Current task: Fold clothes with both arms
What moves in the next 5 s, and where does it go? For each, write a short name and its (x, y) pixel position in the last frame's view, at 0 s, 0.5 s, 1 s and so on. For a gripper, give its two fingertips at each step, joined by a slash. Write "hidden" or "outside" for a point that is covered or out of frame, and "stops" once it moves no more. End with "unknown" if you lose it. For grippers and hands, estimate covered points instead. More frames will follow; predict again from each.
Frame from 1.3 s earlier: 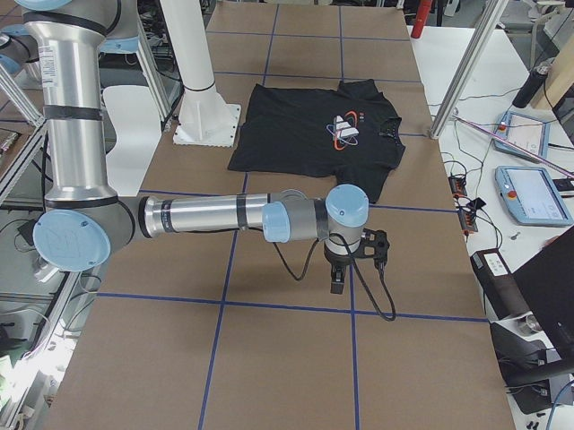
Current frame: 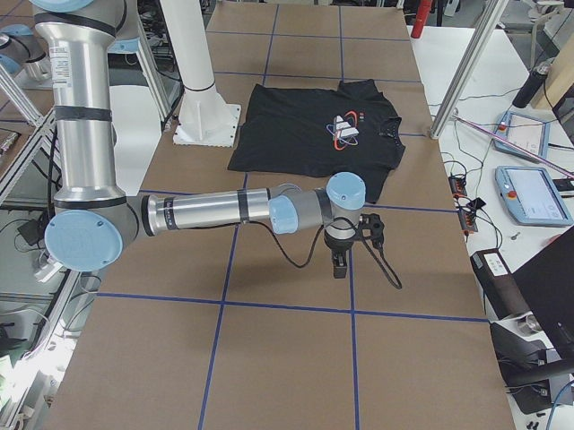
robot's right gripper: (334, 247)/(337, 275) (344, 216)/(353, 239) (368, 184)/(375, 204) (371, 181)/(378, 200) (373, 186)/(380, 203) (371, 189)/(377, 205) (370, 194)/(375, 207) (371, 199)/(374, 205) (376, 194)/(376, 194) (365, 159)/(365, 159) (358, 139)/(358, 139)

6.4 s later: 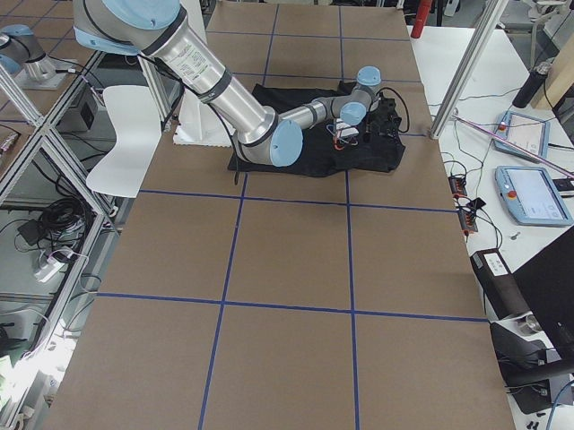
robot's left gripper: outside/(343, 0) (360, 25)/(357, 31) (371, 56)/(366, 61) (374, 70)/(369, 75) (373, 75)/(369, 80) (372, 78)/(368, 82) (371, 79)/(368, 83) (371, 79)/(370, 80) (368, 67)/(368, 67) (368, 80)/(368, 80) (373, 95)/(373, 95)
robot's right gripper: (366, 129)/(366, 142) (353, 133)/(352, 152) (340, 143)/(339, 162) (338, 151)/(336, 171) stops

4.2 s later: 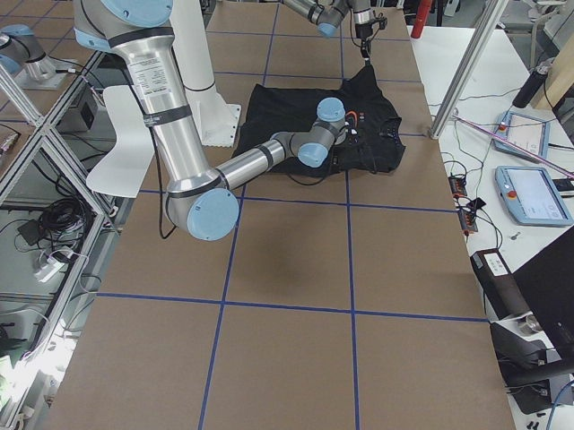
robot's left gripper: (367, 66)/(367, 66) (370, 88)/(370, 88) (374, 96)/(374, 96) (374, 87)/(375, 94) (352, 70)/(352, 75) (347, 68)/(347, 72) stops
robot's right gripper: (339, 151)/(337, 171) (339, 151)/(337, 171) (340, 151)/(338, 171) (340, 145)/(337, 165) (310, 131)/(301, 149) (260, 141)/(248, 156) (242, 156)/(231, 168) (239, 160)/(229, 171) (236, 161)/(228, 170) (233, 162)/(225, 170) (232, 164)/(226, 170)

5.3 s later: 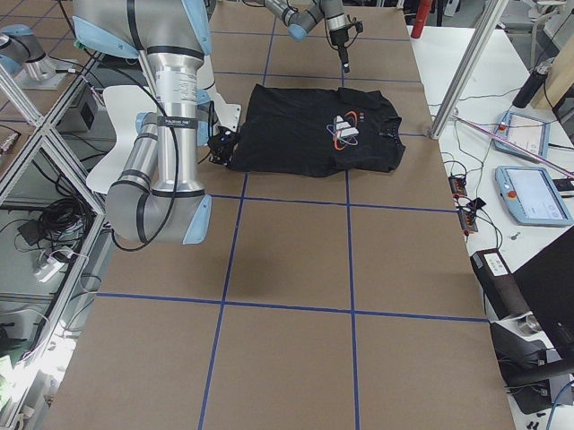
robot's left gripper: (346, 69)/(347, 73) (342, 70)/(344, 74) (307, 67)/(310, 70) (266, 76)/(271, 81) (246, 82)/(251, 90) (248, 84)/(252, 91) (252, 82)/(256, 89) (253, 83)/(257, 89) (258, 85)/(258, 85) (258, 79)/(258, 79) (254, 70)/(254, 70)
robot's right gripper: (229, 167)/(229, 167) (228, 163)/(228, 163) (223, 159)/(223, 160) (221, 158)/(220, 158) (220, 157)/(220, 157) (220, 157)/(220, 157) (220, 156)/(220, 156) (220, 156)/(220, 156) (220, 156)/(220, 156) (220, 154)/(220, 155) (219, 148)/(219, 148)

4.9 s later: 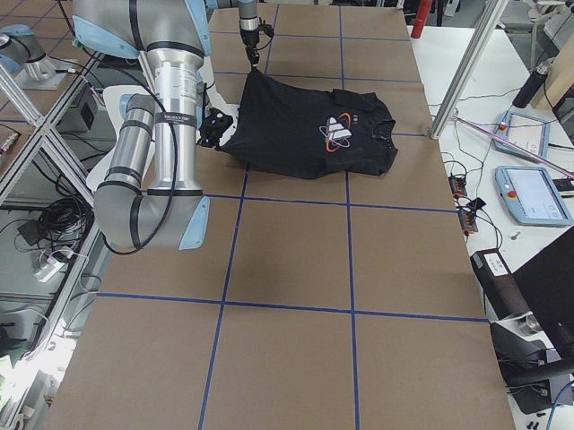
black t-shirt: (310, 129) (319, 130) (330, 130) (342, 130) (350, 129) (352, 129) stops
robot's left gripper: (255, 72)/(255, 73) (271, 68)/(271, 68) (311, 65)/(311, 65) (340, 54)/(340, 54) (365, 63)/(365, 63) (378, 72)/(378, 72) (379, 72)/(383, 74) (379, 71)/(383, 74) (379, 70)/(384, 73) stops
robot's right gripper: (218, 150)/(218, 150) (236, 141)/(236, 142) (284, 136)/(284, 136) (333, 145)/(333, 146) (367, 151)/(367, 152) (378, 165)/(378, 165) (390, 153)/(385, 159) (372, 139)/(362, 149) (334, 145)/(322, 157) (326, 151)/(315, 163) (332, 148)/(322, 160)

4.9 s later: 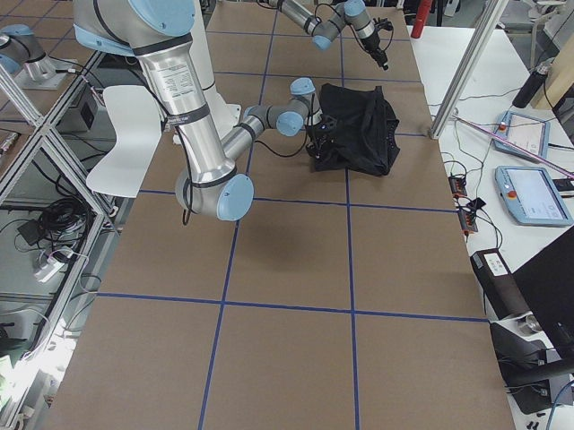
robot's right gripper: (330, 149)/(320, 161) (335, 148)/(327, 159) (335, 151)/(328, 162) (329, 160)/(329, 160) (326, 165)/(326, 165) (320, 162)/(320, 163) (313, 153)/(311, 165) (313, 153)/(313, 165) (318, 158)/(320, 168) (321, 160)/(322, 169) (323, 163)/(324, 165)

